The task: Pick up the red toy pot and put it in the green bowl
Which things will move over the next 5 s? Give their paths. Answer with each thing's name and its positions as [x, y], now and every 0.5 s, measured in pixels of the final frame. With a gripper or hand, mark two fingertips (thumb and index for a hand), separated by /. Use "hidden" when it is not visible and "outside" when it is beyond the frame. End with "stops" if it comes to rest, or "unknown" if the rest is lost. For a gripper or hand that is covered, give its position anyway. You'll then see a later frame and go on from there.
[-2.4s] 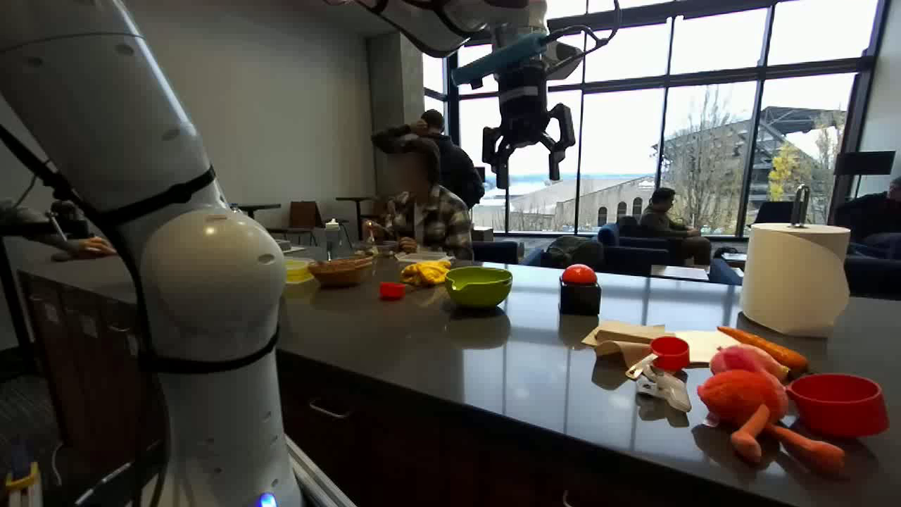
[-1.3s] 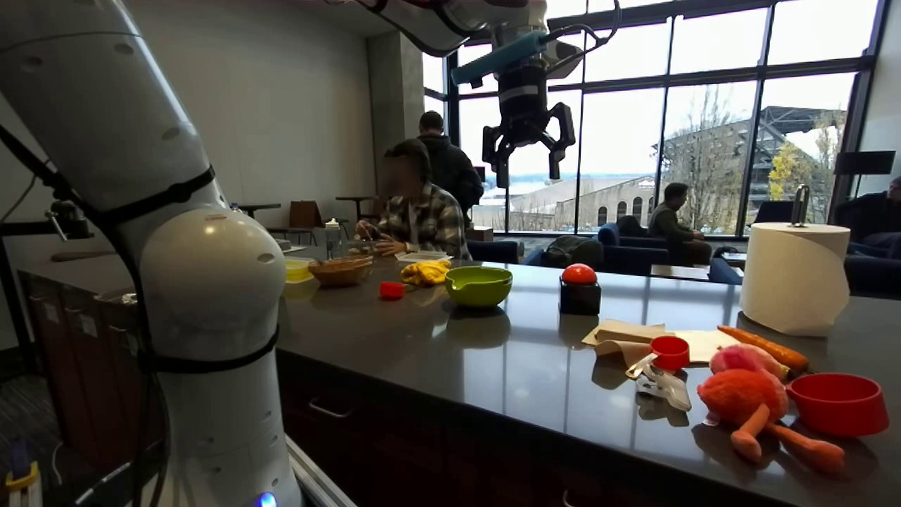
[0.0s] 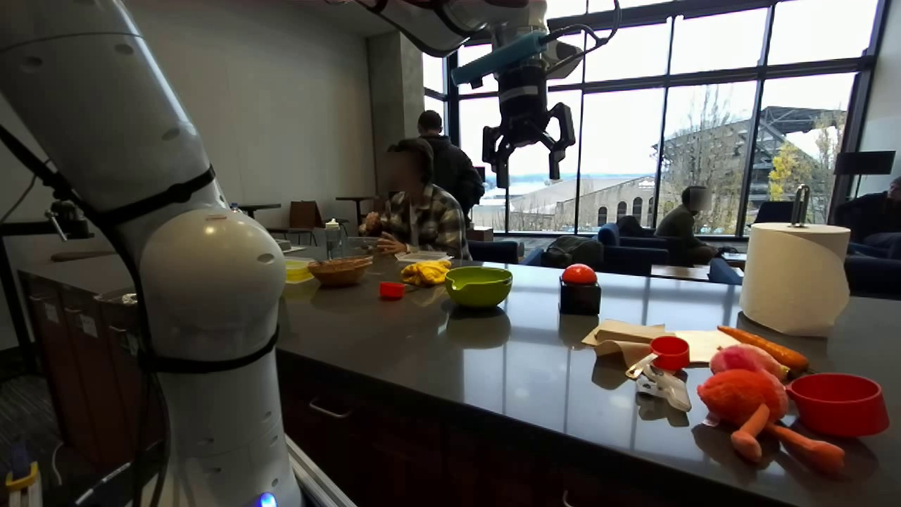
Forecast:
gripper: [553, 182]/[504, 190] [553, 182]/[504, 190] [553, 182]/[504, 190] [553, 182]/[504, 190] [553, 182]/[504, 191] [551, 185]/[504, 194] [552, 185]/[505, 194] [552, 186]/[505, 195] [553, 187]/[505, 197] [556, 189]/[512, 198] [518, 194]/[486, 197]

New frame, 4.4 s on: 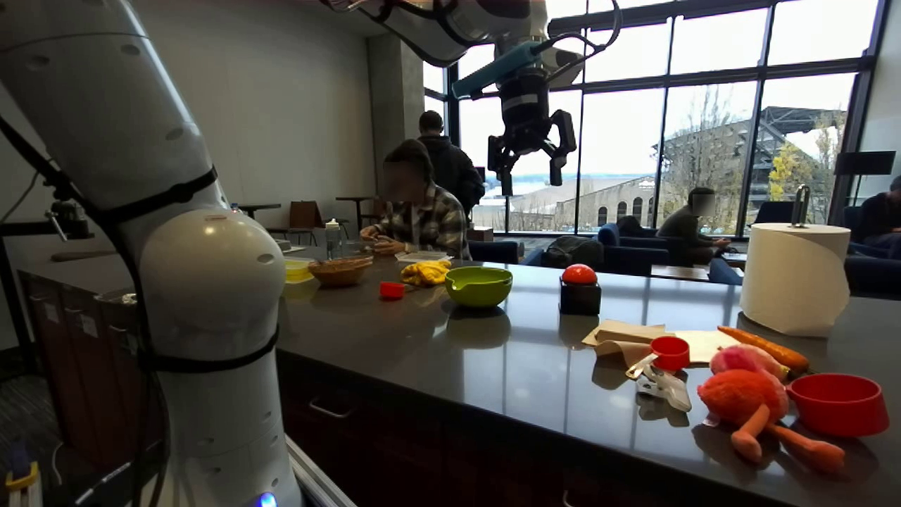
gripper: [555, 188]/[509, 197] [528, 194]/[494, 198] [494, 193]/[466, 197] [482, 192]/[455, 197] stops

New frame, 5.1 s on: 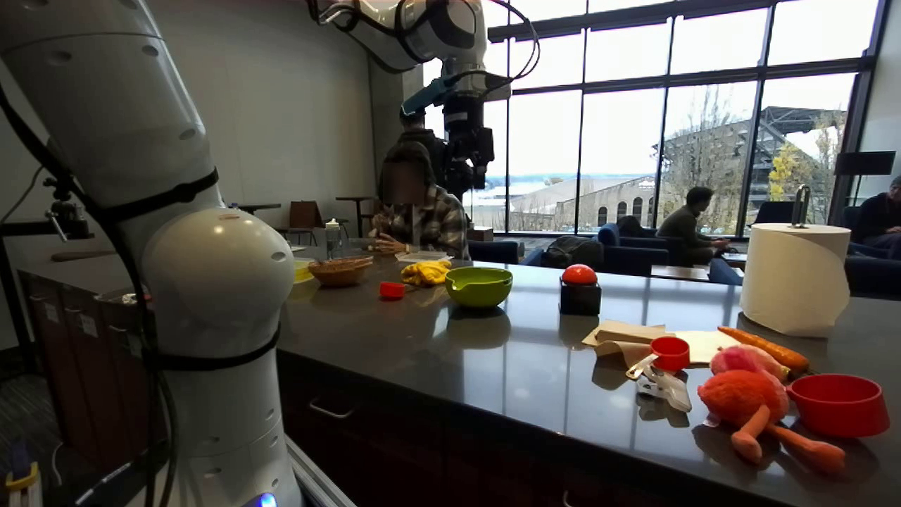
red toy pot with gray handle: [391, 290] [391, 290] [391, 290] [391, 290] [391, 290] [399, 294] [417, 303] [427, 311] [426, 317] stops
human hand: outside outside outside outside outside [126, 221]/[129, 232] [296, 268]/[302, 279] [373, 274]/[380, 280] [265, 194]/[269, 189] [156, 115]/[158, 99] outside
gripper: [478, 191]/[453, 195] [478, 190]/[453, 195] [479, 188]/[454, 192] [484, 192]/[460, 197] [488, 219]/[466, 224] [482, 220]/[460, 227] [480, 231]/[459, 238] [487, 242]/[466, 249] [487, 237]/[465, 244] [485, 235]/[463, 243] [490, 247]/[467, 256]

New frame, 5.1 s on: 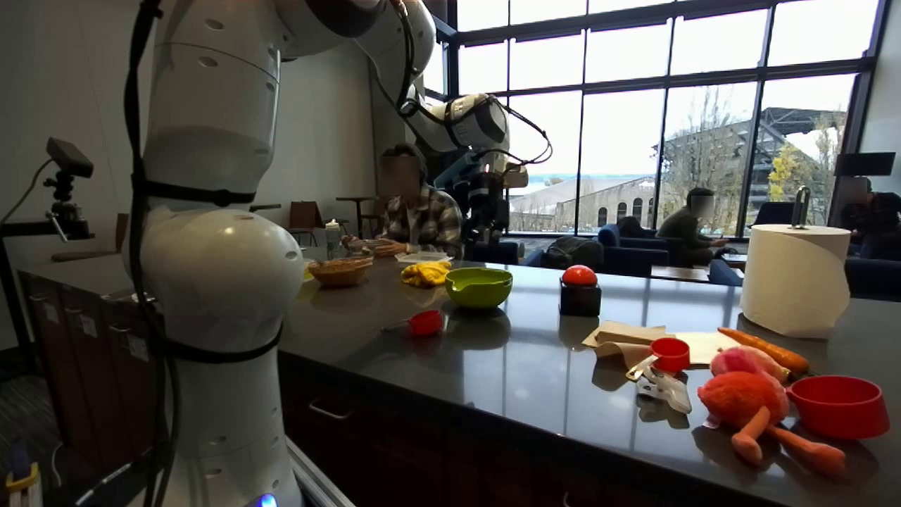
gripper: [492, 251]/[469, 259] [465, 257]/[443, 258] [424, 241]/[401, 229] [440, 239]/[412, 226] [447, 217]/[418, 206] [447, 218]/[418, 207] [451, 238]/[423, 227] [448, 283]/[423, 270] [447, 288]/[425, 274] [445, 299]/[425, 287] [444, 307]/[427, 295]

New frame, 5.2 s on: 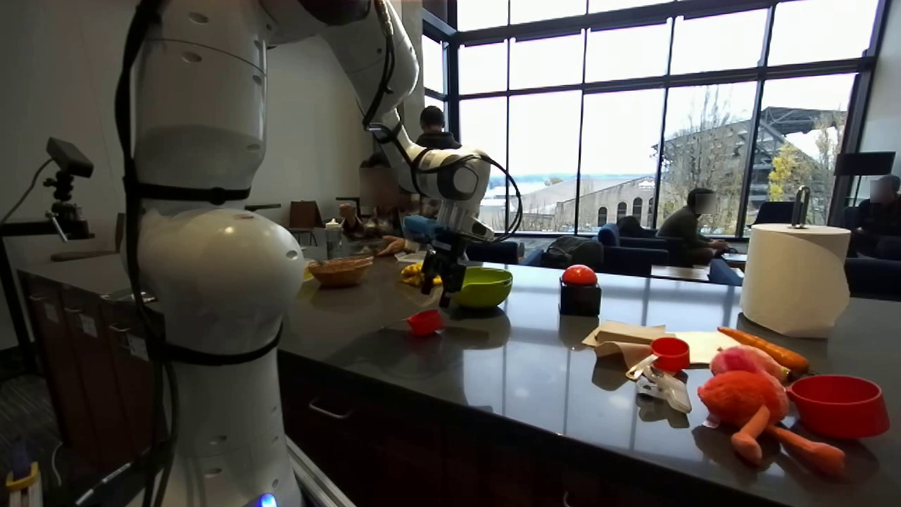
red toy pot with gray handle: [424, 324] [424, 324] [424, 324] [424, 324] [424, 324] [424, 325] [427, 322] [431, 318] [433, 309] [438, 287] [447, 259]
gripper: [443, 306]/[426, 294] [435, 305]/[418, 293] [430, 318]/[414, 304] [430, 324]/[415, 310] [442, 330]/[425, 317] [445, 328]/[428, 315] [443, 324]/[435, 319] [440, 323]/[439, 322] [441, 317]/[441, 316] [446, 290]/[445, 290] [456, 251]/[455, 250]

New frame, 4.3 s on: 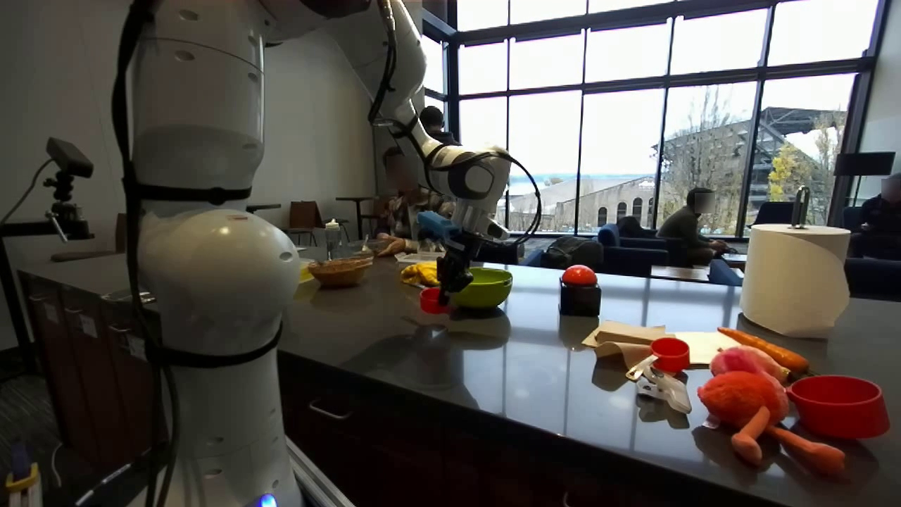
red toy pot with gray handle: [434, 300] [443, 272] [452, 244] [460, 244] [467, 262] [474, 281] stops
gripper: [442, 305]/[441, 304] [451, 270]/[450, 270] [461, 234]/[460, 234] [475, 239]/[474, 239] [486, 258]/[485, 258] [492, 261]/[483, 258] [499, 258]/[478, 253] [490, 255]/[466, 251] [471, 260]/[444, 257] [463, 261]/[435, 258] [462, 261]/[435, 258]

